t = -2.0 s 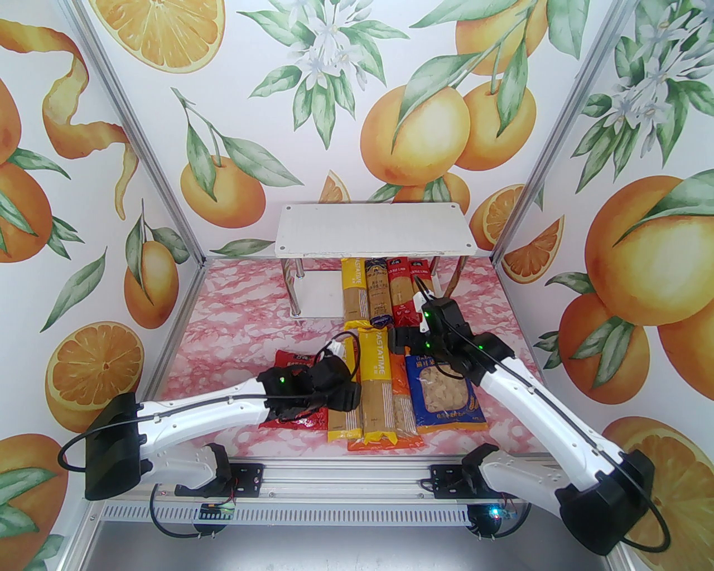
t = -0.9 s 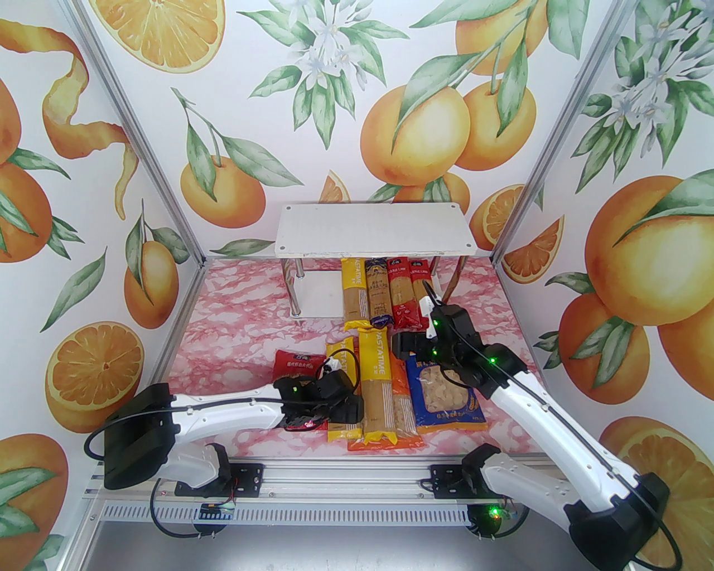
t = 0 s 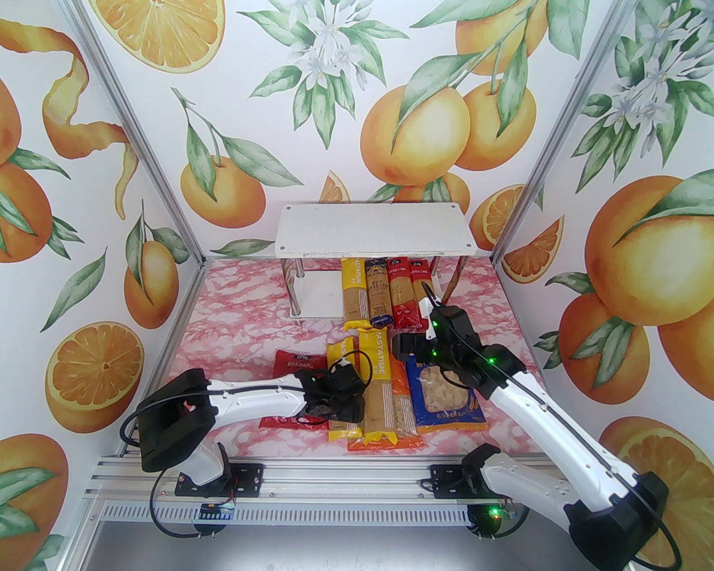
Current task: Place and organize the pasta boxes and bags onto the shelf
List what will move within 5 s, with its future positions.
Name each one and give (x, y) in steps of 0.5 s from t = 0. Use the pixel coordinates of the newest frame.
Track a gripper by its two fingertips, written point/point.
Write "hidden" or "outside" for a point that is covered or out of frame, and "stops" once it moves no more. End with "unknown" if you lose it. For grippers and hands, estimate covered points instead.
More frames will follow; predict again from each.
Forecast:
yellow spaghetti bag: (344, 388) (346, 386) (333, 379) (321, 372) (320, 367) (335, 368) stops
yellow spaghetti bag: (377, 385) (379, 385) (379, 385) (379, 385) (379, 385) (379, 385) (379, 385) (378, 385) (377, 385) (375, 385) (363, 379)
left gripper: (331, 406)/(361, 406) (334, 403)/(354, 404) (320, 394)/(339, 396) (307, 384)/(325, 388) (309, 352)/(320, 354) (312, 359)/(324, 360) (314, 370)/(329, 371) (305, 374)/(321, 374) (293, 375)/(310, 375) stops
right gripper: (393, 348)/(406, 347) (393, 348)/(406, 347) (392, 347)/(405, 346) (391, 347)/(404, 346) (388, 345)/(403, 344) (386, 345)/(402, 344) (372, 385)/(395, 384) (364, 397)/(393, 397) (359, 401)/(393, 401) (362, 402)/(390, 402) (355, 400)/(380, 397)

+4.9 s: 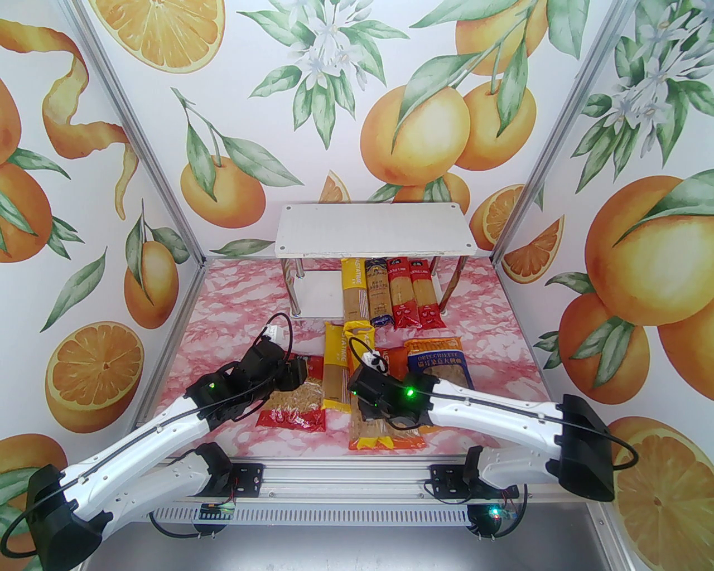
yellow spaghetti bag: (367, 384) (346, 357) (340, 319) (337, 301) (334, 295) (332, 290) stops
left gripper: (288, 375)/(307, 374) (287, 371)/(306, 370) (284, 368)/(303, 366) (282, 365)/(301, 363) (280, 362)/(299, 359) (279, 359)/(298, 357) (280, 359)/(299, 357) (281, 359)/(300, 357) (280, 360)/(299, 358) (299, 376)/(319, 376) (317, 380)/(339, 380)
right gripper: (358, 405)/(384, 403) (339, 377)/(363, 375) (330, 334)/(352, 333) (324, 312)/(346, 312) (322, 304)/(344, 304) (320, 297)/(342, 297) (319, 295)/(343, 295) (318, 294)/(344, 294) (327, 301)/(349, 301) (353, 320)/(372, 320) (384, 330)/(400, 331)

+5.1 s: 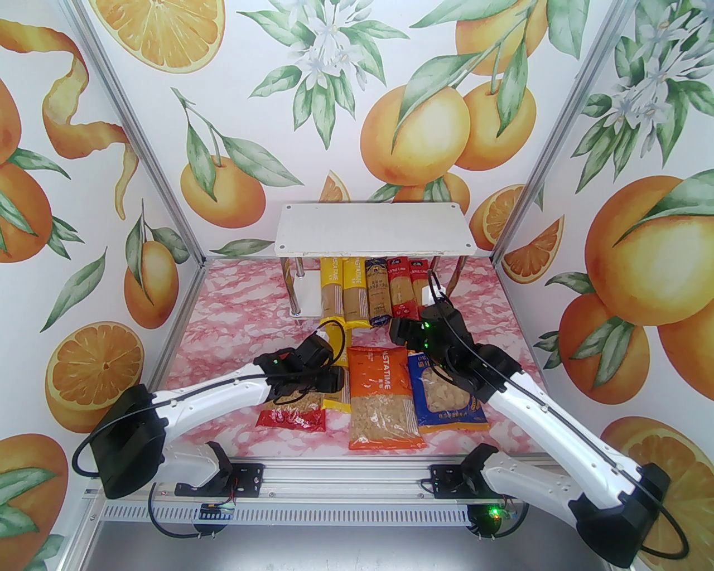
red short pasta bag: (295, 393) (295, 393) (283, 391) (275, 393) stops
left gripper: (320, 380)/(343, 380) (320, 381)/(345, 381) (303, 377)/(327, 377) (305, 379)/(329, 379) (325, 382)/(353, 382) (328, 384)/(360, 385) (324, 387)/(355, 388) (324, 387)/(356, 388) (323, 386)/(351, 388) (321, 385)/(346, 387) (317, 394)/(339, 397)
right gripper: (390, 331)/(406, 332) (398, 332)/(413, 333) (403, 332)/(417, 333) (401, 331)/(416, 332) (405, 325)/(420, 326) (412, 322)/(425, 324) stops

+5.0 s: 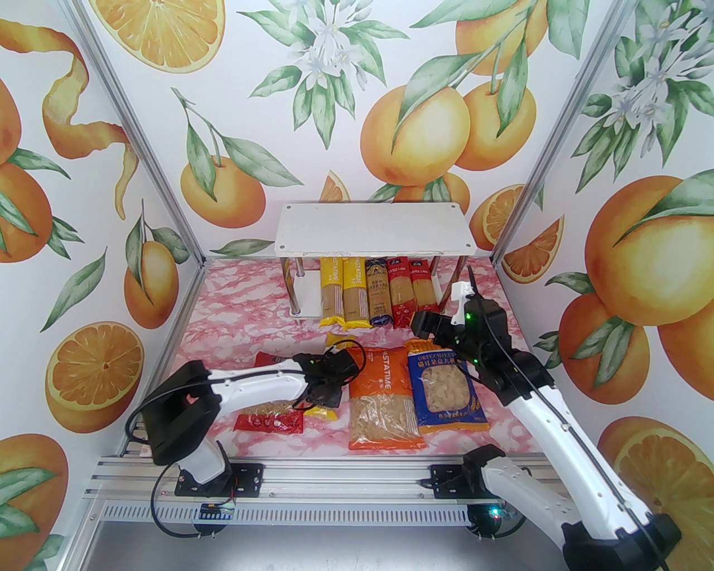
yellow spaghetti bag: (331, 377) (320, 388) (308, 394) (307, 373) (308, 348) (322, 381) (327, 383) stops
left gripper: (317, 394)/(339, 397) (307, 401)/(328, 406) (291, 407)/(311, 412) (289, 386)/(308, 390) (289, 361)/(307, 366) (301, 331)/(313, 334) (315, 382)/(333, 383) (319, 403)/(346, 404) (320, 406)/(350, 407) (319, 400)/(351, 402) (318, 399)/(341, 400)
right gripper: (412, 323)/(425, 325) (413, 323)/(426, 325) (413, 322)/(426, 323) (407, 321)/(421, 322) (402, 319)/(416, 320) (398, 316)/(413, 317) (399, 322)/(414, 323) (400, 329)/(414, 330) stops

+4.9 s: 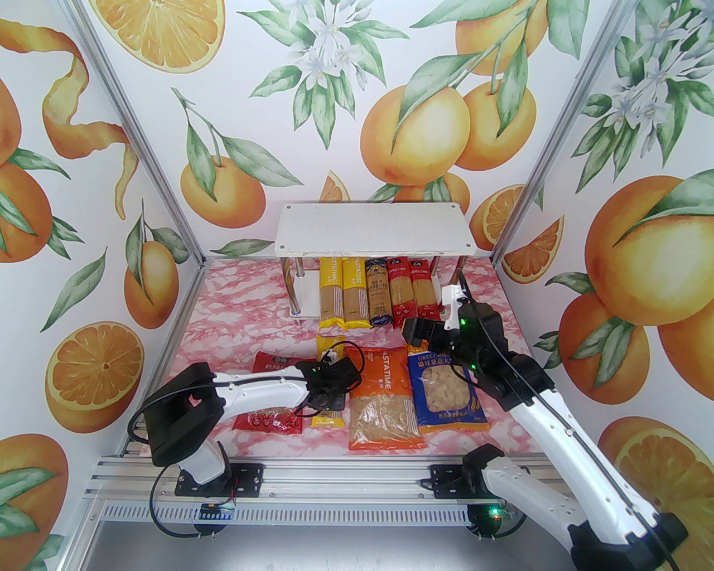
yellow spaghetti bag: (329, 381) (325, 387) (319, 392) (324, 405) (325, 407) (323, 406) (316, 393) (302, 365) (309, 330) (316, 296) (312, 290)
left gripper: (319, 398)/(343, 399) (312, 401)/(334, 405) (306, 398)/(323, 403) (314, 400)/(336, 404) (317, 412)/(347, 419) (312, 414)/(341, 421) (304, 404)/(325, 409) (290, 380)/(310, 384) (298, 343)/(318, 345) (306, 306)/(326, 307) (303, 301)/(324, 302)
right gripper: (403, 330)/(417, 331) (403, 330)/(417, 331) (403, 330)/(417, 331) (402, 329)/(416, 330) (403, 329)/(417, 330) (404, 329)/(419, 330) (404, 328)/(419, 329) (402, 327)/(416, 328) (397, 320)/(411, 321) (392, 313)/(405, 315) (388, 312)/(402, 313)

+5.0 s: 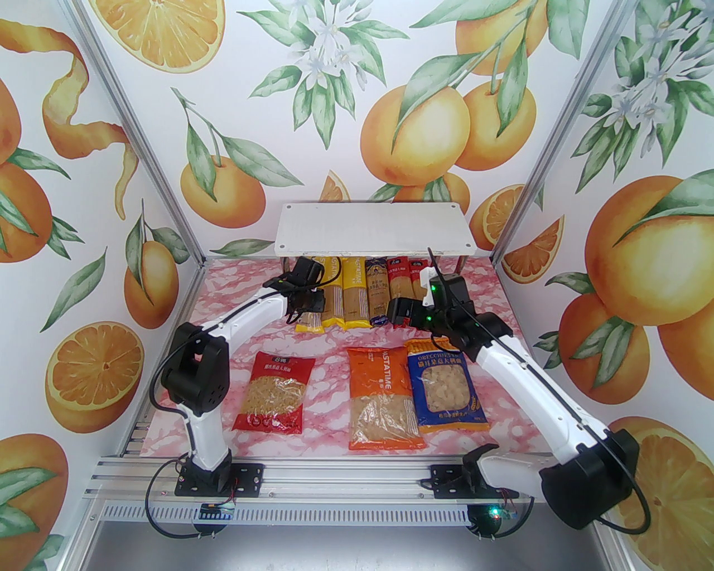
left gripper: (303, 301)/(324, 302) (303, 299)/(324, 300) (306, 296)/(328, 297) (307, 295)/(332, 296) (308, 305)/(332, 307) (309, 323)/(328, 326) (310, 331)/(326, 332) (309, 331)/(323, 332) (307, 327)/(320, 328) (306, 326)/(319, 327) (305, 312)/(317, 313)

